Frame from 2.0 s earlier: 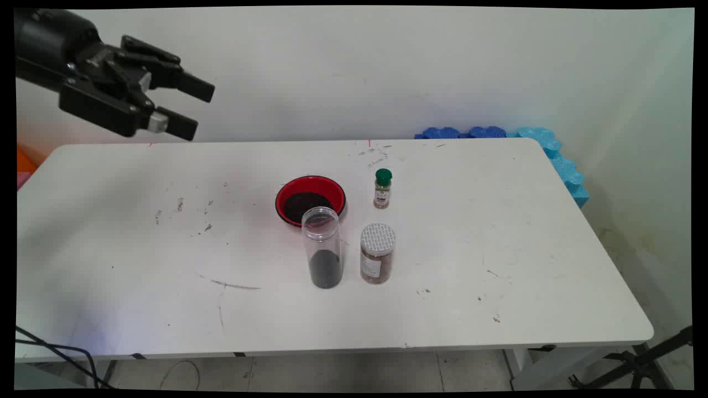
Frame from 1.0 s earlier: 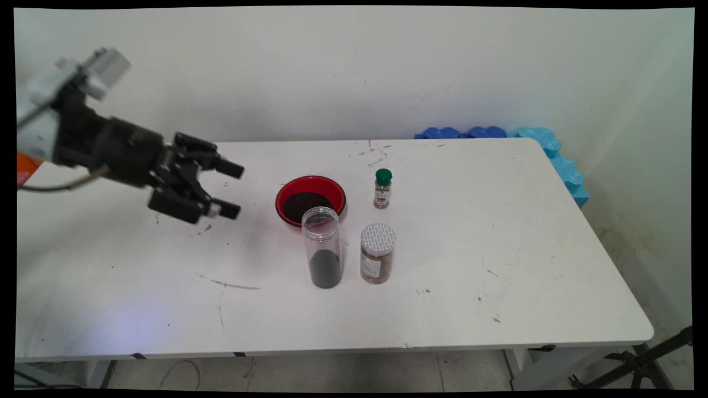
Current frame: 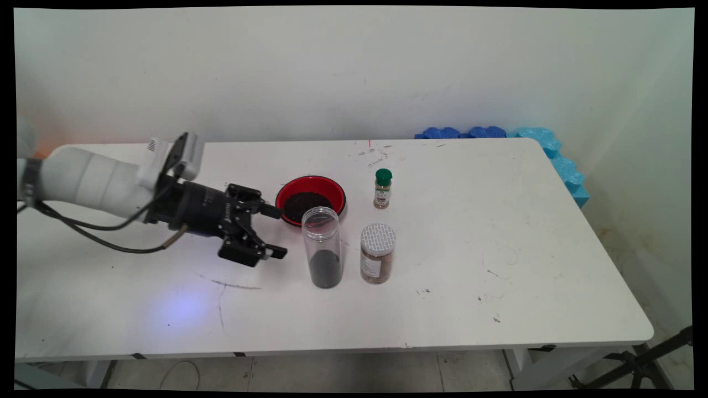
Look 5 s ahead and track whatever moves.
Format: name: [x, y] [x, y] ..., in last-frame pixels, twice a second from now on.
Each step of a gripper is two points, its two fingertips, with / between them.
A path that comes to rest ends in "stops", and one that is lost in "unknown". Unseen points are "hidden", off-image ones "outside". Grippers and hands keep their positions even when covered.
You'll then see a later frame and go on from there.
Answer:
tall clear plastic jar: [322, 247] [322, 247] [322, 247] [322, 246] [324, 244] [315, 234] [293, 227] [280, 198] [286, 177] [299, 162] [308, 158]
black two-finger gripper: [285, 253]/[281, 213] [304, 257]/[298, 218] [317, 260]/[311, 220] [327, 260]/[319, 221] [333, 253]/[329, 230] [324, 242]/[320, 220] [300, 233]/[298, 207] [285, 200]/[289, 176] [292, 171]/[291, 156] [307, 145]/[303, 143] [314, 136]/[302, 145]

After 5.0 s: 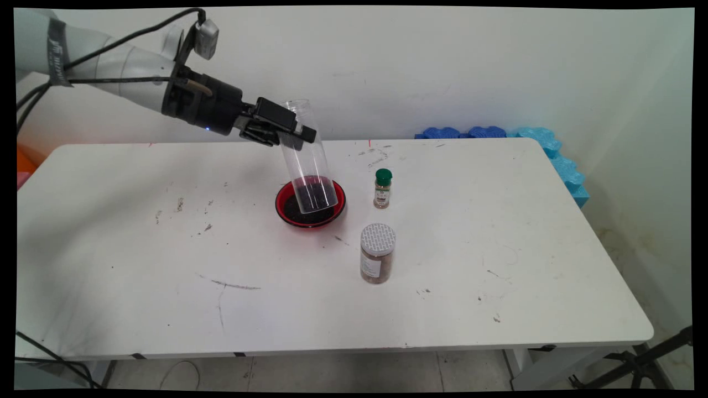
tall clear plastic jar: [308, 158] [308, 170] [310, 181] [314, 191] [319, 192] [322, 185] [326, 174] [332, 162] [335, 154] [337, 150] [339, 144]
black two-finger gripper: [314, 136]/[302, 145] [315, 146]/[300, 158] [315, 155]/[300, 174] [318, 161]/[303, 187] [322, 163]/[306, 195] [324, 158]/[312, 194] [325, 149]/[316, 187] [328, 139]/[322, 178] [330, 133]/[325, 172] [331, 130]/[327, 169] [332, 127]/[329, 164]

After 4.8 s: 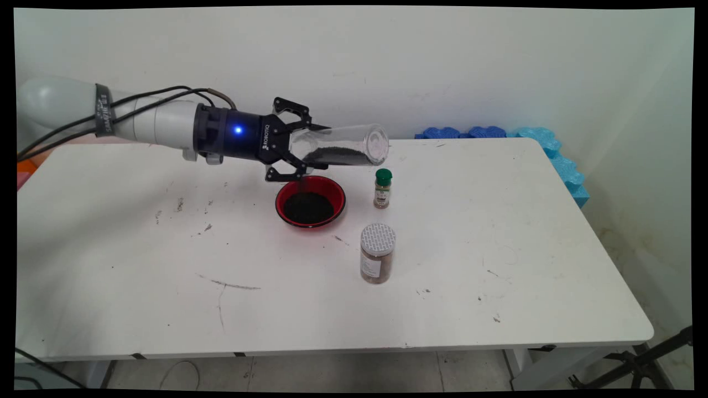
tall clear plastic jar: [338, 146] [340, 141] [341, 136] [342, 131] [347, 124] [351, 119] [355, 113] [356, 107] [355, 101] [354, 96] [352, 93]
black two-finger gripper: [332, 128]/[329, 166] [332, 124]/[331, 161] [332, 121]/[332, 158] [333, 118]/[334, 156] [337, 113]/[337, 151] [340, 110]/[340, 147] [342, 106]/[344, 142] [341, 102]/[345, 137] [339, 98]/[345, 132] [338, 96]/[345, 129] [337, 93]/[344, 126]

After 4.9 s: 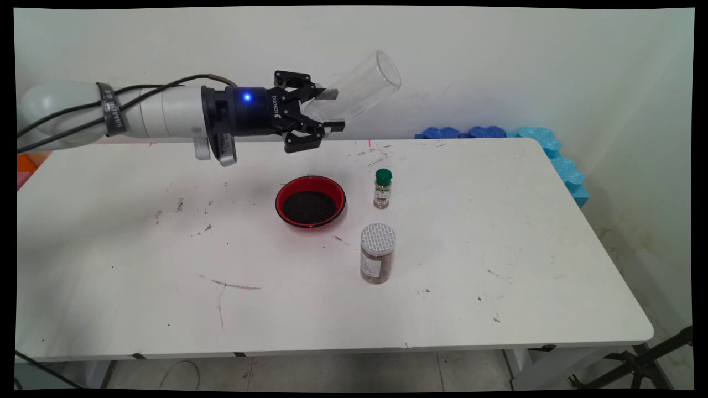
tall clear plastic jar: [352, 93] [350, 91] [348, 88] [343, 86] [333, 91] [318, 86] [301, 76] [279, 97] [268, 124] [278, 157] [294, 192]
black two-finger gripper: [337, 94]/[344, 126] [336, 88]/[341, 123] [336, 78]/[339, 116] [336, 65]/[335, 107] [329, 60]/[321, 98] [319, 54]/[306, 83] [305, 52]/[297, 69] [286, 88]/[284, 77] [274, 129]/[278, 103] [286, 162]/[289, 134] [302, 198]/[304, 173]

